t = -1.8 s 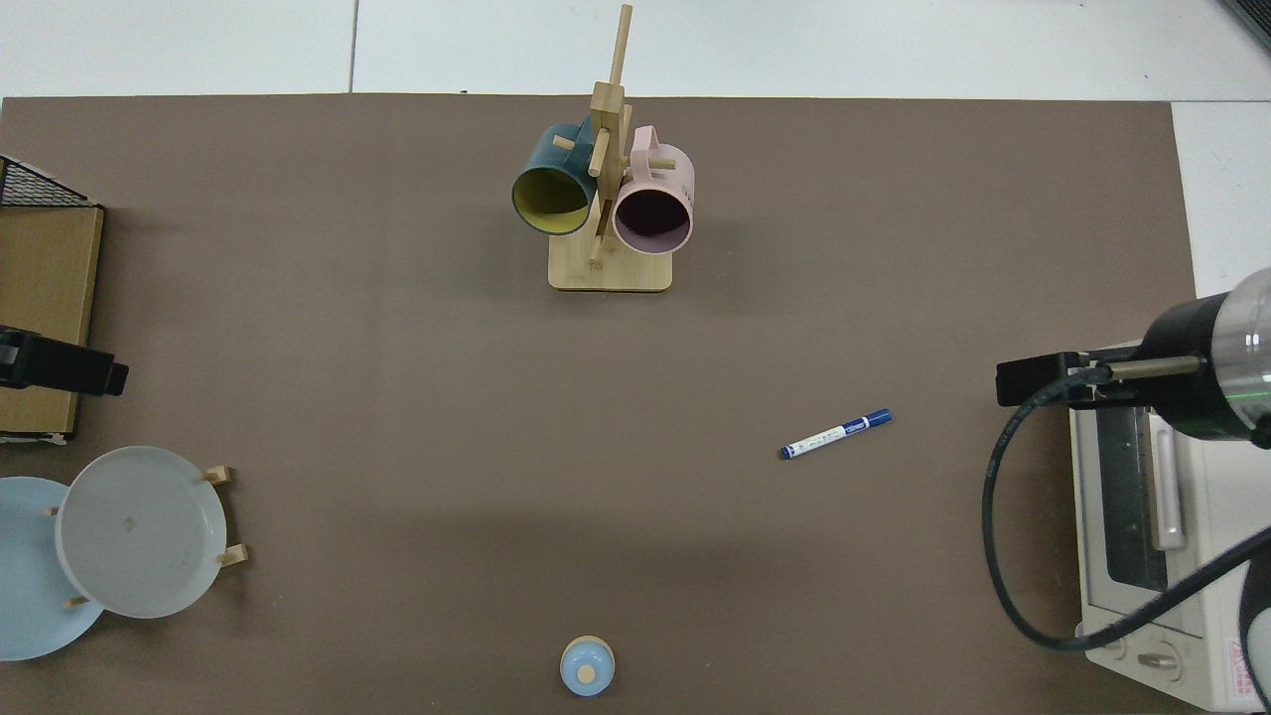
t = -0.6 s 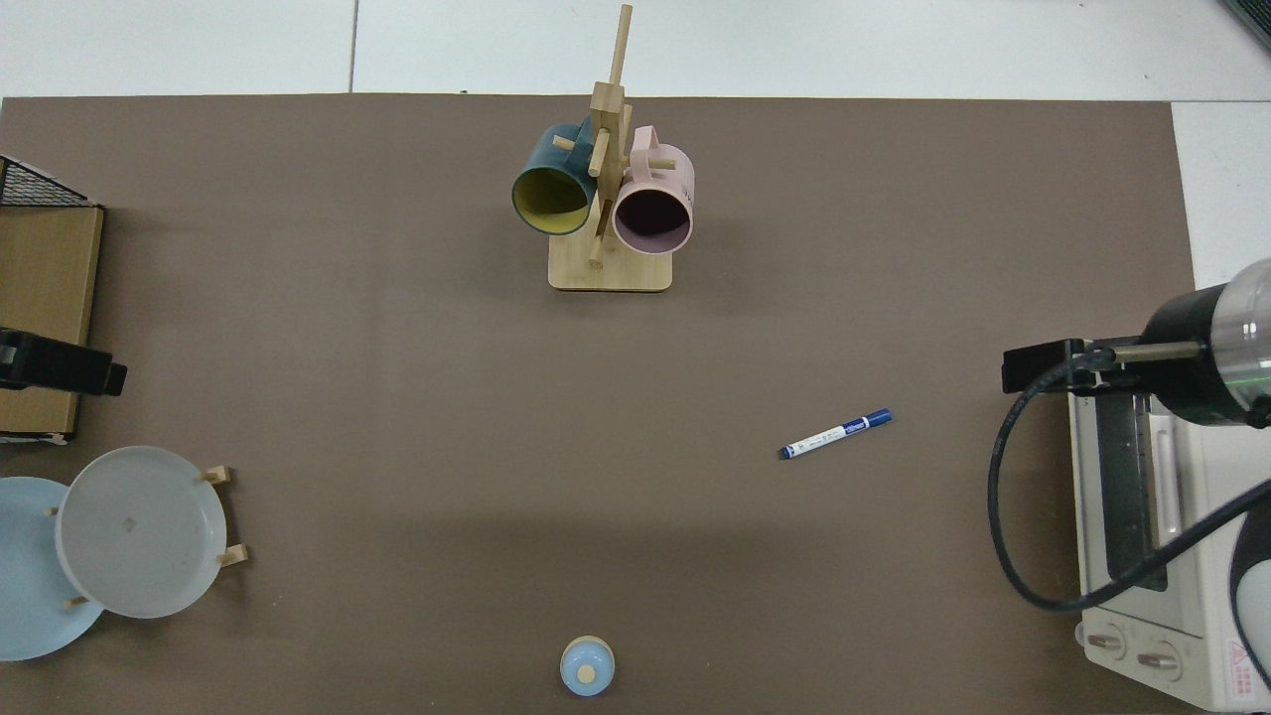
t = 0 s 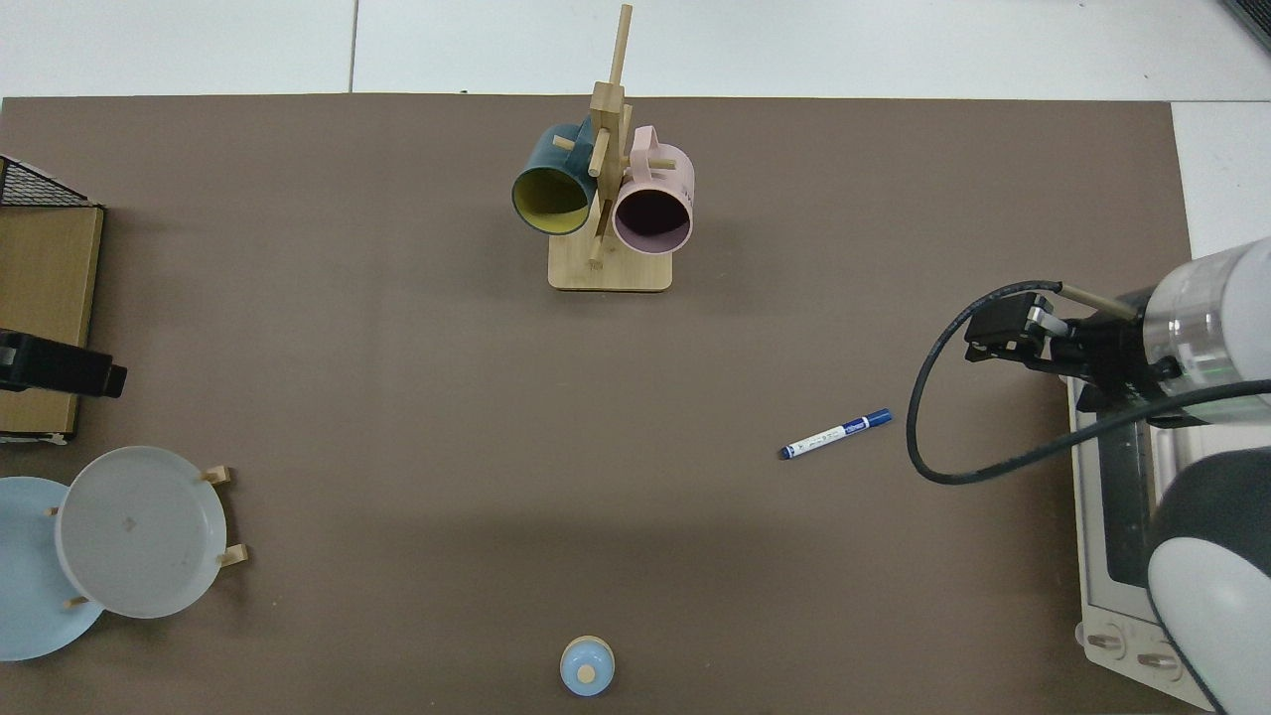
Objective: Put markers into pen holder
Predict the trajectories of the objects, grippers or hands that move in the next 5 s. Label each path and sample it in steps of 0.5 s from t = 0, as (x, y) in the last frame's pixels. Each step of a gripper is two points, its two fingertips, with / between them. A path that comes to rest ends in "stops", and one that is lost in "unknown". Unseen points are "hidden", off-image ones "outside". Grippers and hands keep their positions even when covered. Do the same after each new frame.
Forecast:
robot's left gripper: (110, 384)/outside (108, 387)/outside (110, 400)/outside (109, 408)/outside (100, 408)/outside (101, 411)/outside (100, 421)/outside stops
robot's right gripper: (1086, 397)/(979, 352) (1028, 423)/(951, 349) (996, 420)/(943, 343) (968, 417)/(931, 340) (945, 424)/(914, 353) (920, 441)/(895, 372) (895, 447)/(872, 380) (884, 450)/(863, 384) (862, 461)/(840, 396) (851, 438)/(843, 414) (844, 433)/(840, 421)

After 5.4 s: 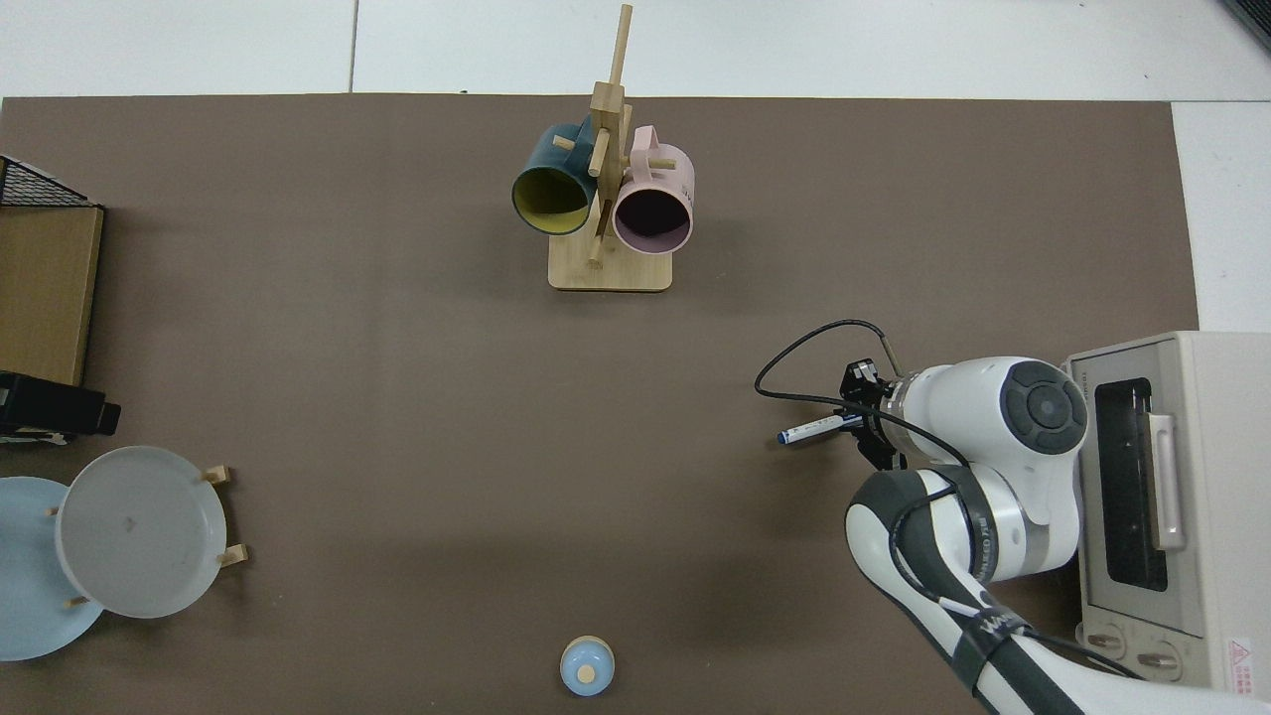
blue and white marker: (834, 423) (856, 414) (836, 416) (726, 446) (643, 463) (609, 469) (591, 477) (582, 481) hidden hidden hidden
robot's left gripper: (103, 423)/outside (103, 423)/outside (125, 425)/(10, 406) (170, 445)/(73, 392) (263, 466)/(193, 390) (411, 475)/(362, 392) (506, 486)/(476, 427) (560, 499)/(534, 444) (588, 511)/(564, 456) (596, 524)/(572, 472) (594, 528)/(573, 482)
robot's right gripper: (855, 422)/(850, 410) (883, 415)/(876, 400) (821, 428)/(814, 412) (708, 466)/(702, 448) (678, 459)/(673, 441) (610, 486)/(604, 468) stops

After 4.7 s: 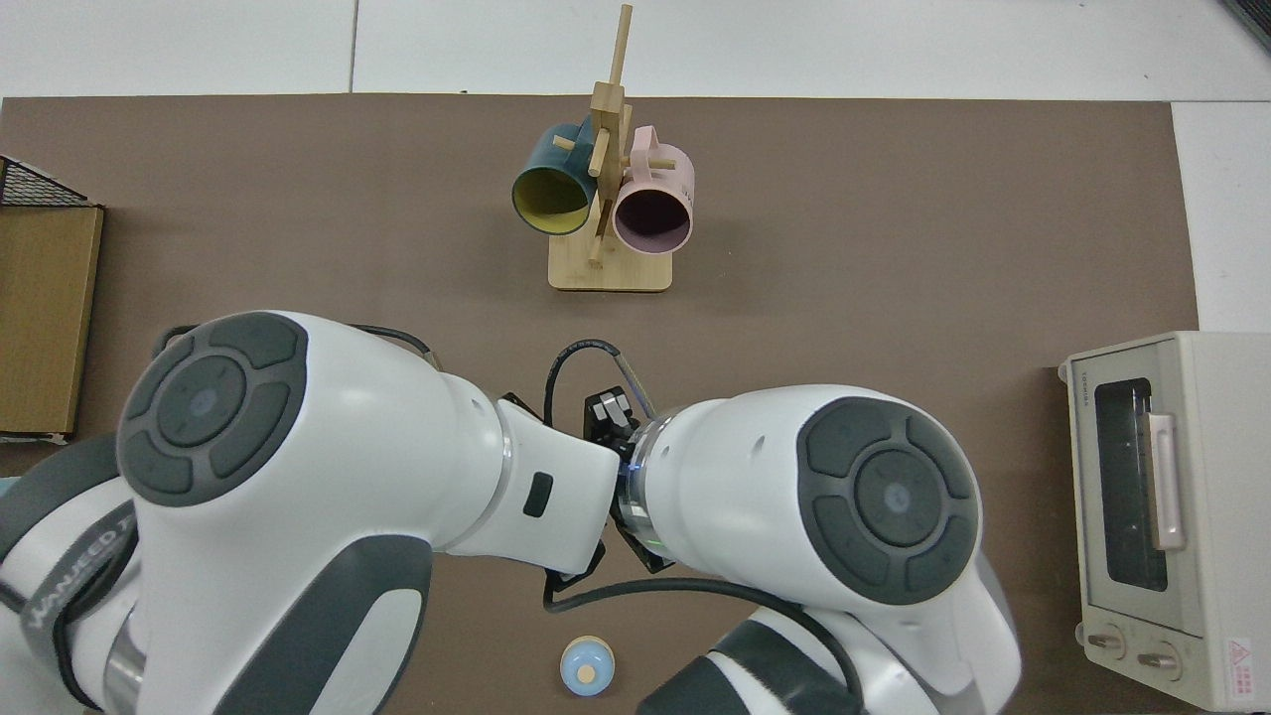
blue and white marker: hidden hidden hidden hidden hidden hidden (582, 481) (541, 459) (477, 436) (442, 422) (275, 373)
robot's left gripper: (596, 528)/(574, 480) (592, 527)/(571, 483) (578, 513)/(568, 490) (577, 509)/(569, 492) (581, 518)/(574, 501) (580, 521)/(572, 504) (564, 509)/(555, 493) (517, 488)/(508, 471) (457, 467)/(447, 452) (338, 437)/(326, 422) (105, 389)/(90, 372)
robot's right gripper: (606, 486)/(599, 469) (605, 488)/(599, 471) (608, 492)/(601, 474) (608, 492)/(602, 474) (617, 499)/(596, 443) (637, 511)/(592, 414) (755, 476)/(688, 391) (871, 424)/(780, 371) (956, 380)/(856, 362) (1013, 357)/(912, 353) (1016, 355)/(915, 357)

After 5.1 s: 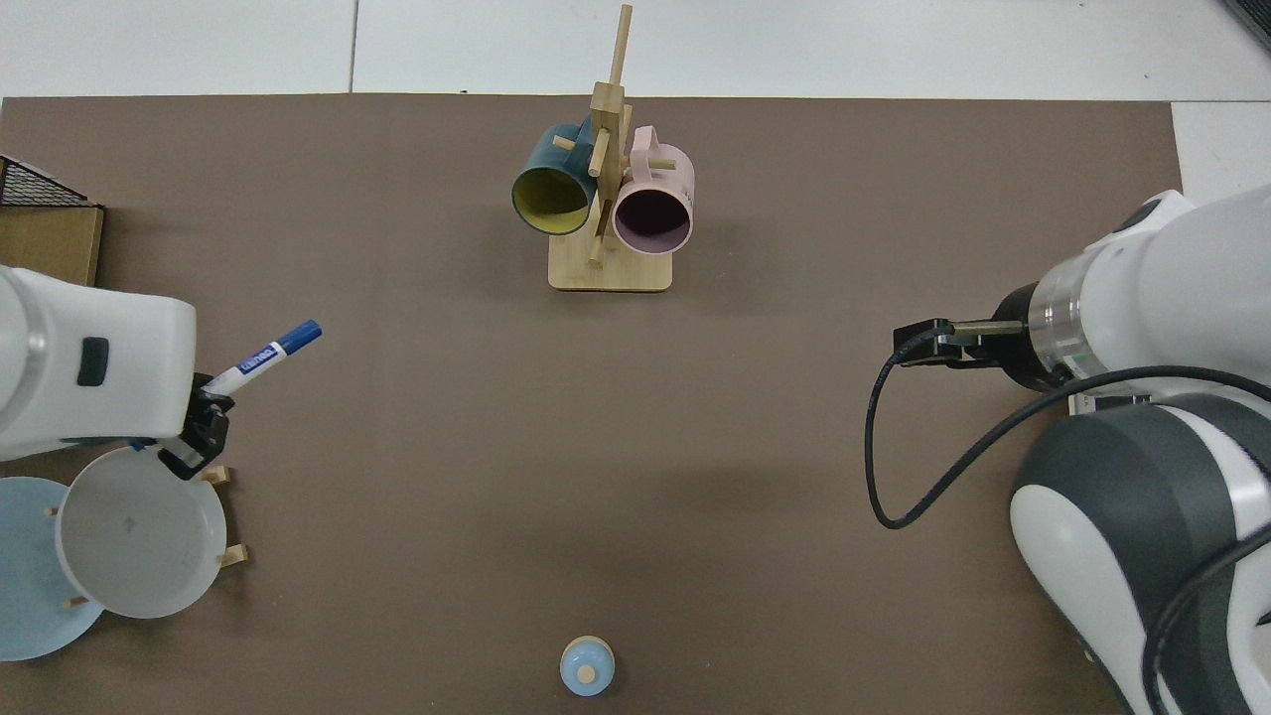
robot's left gripper: (69, 384)/(54, 367) outside outside outside outside outside outside outside outside outside outside

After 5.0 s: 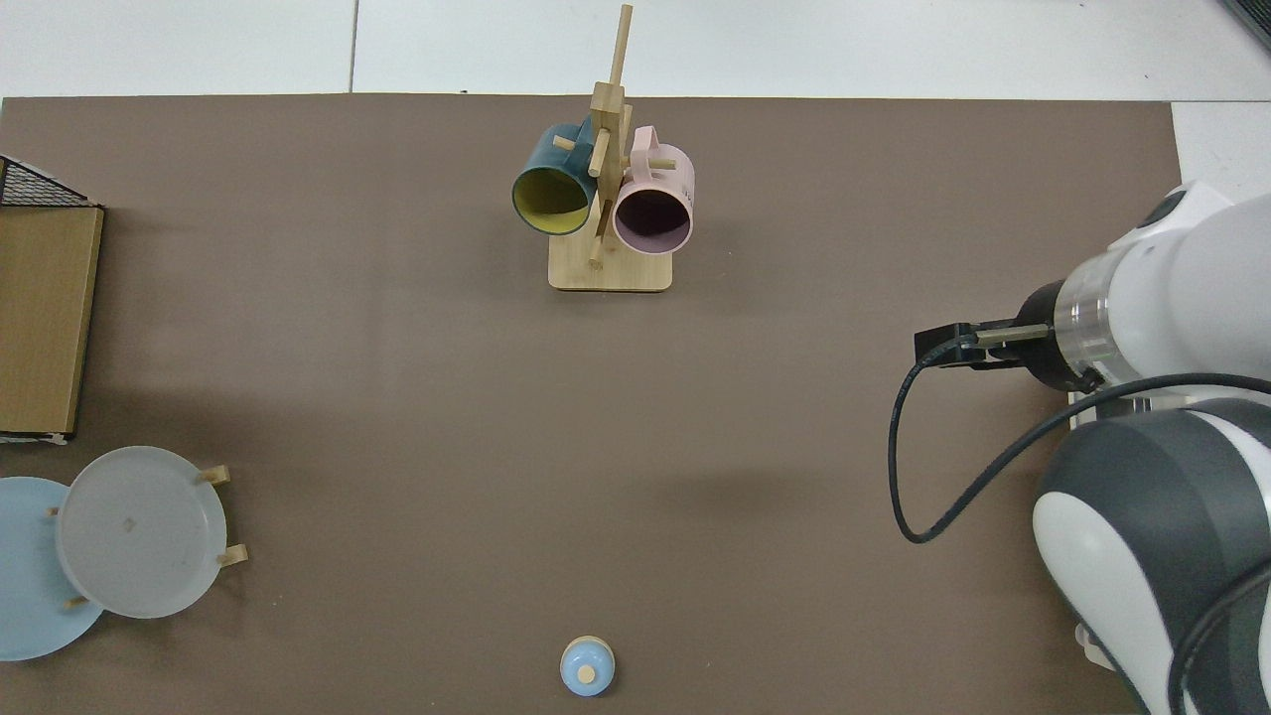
robot's left gripper: outside outside outside outside outside outside outside outside (116, 370)/(20, 312) (187, 400)/(81, 370) (176, 417)/(64, 390)

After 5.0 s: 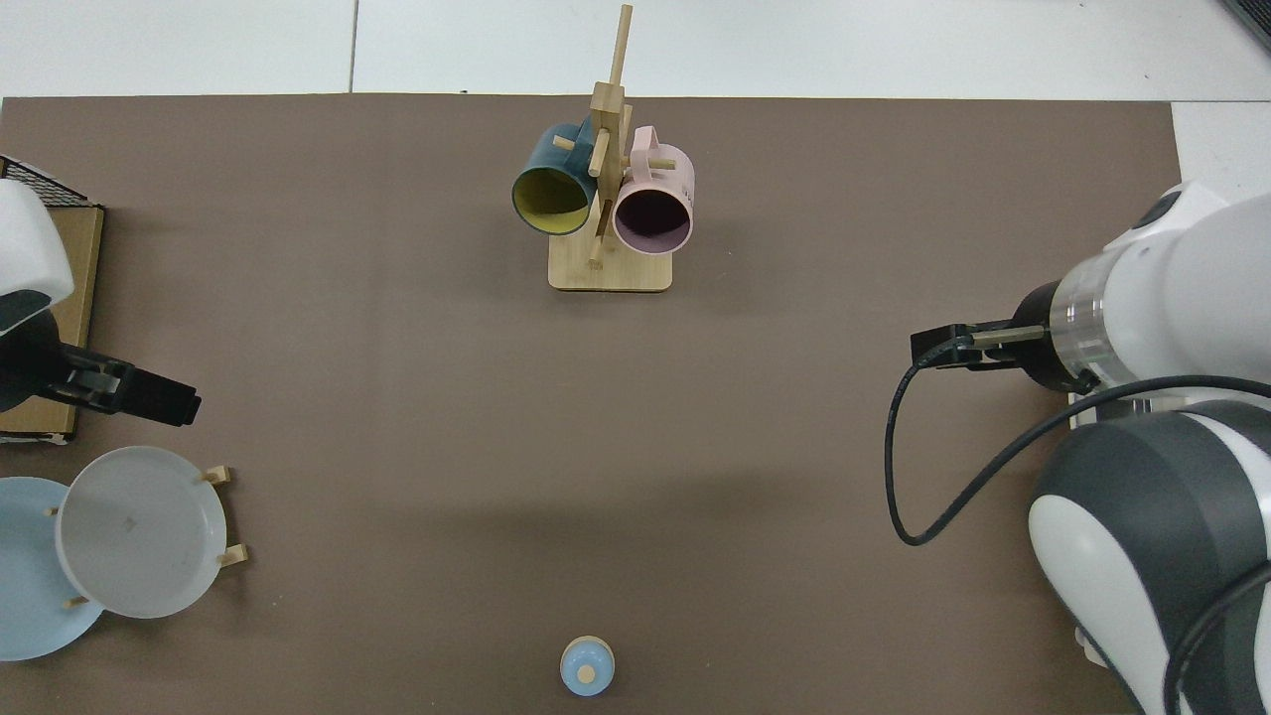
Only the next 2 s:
robot's left gripper: (176, 417)/(64, 390) (168, 368)/(56, 344) (167, 355)/(58, 349) (184, 354)/(75, 350) (184, 354)/(75, 350)

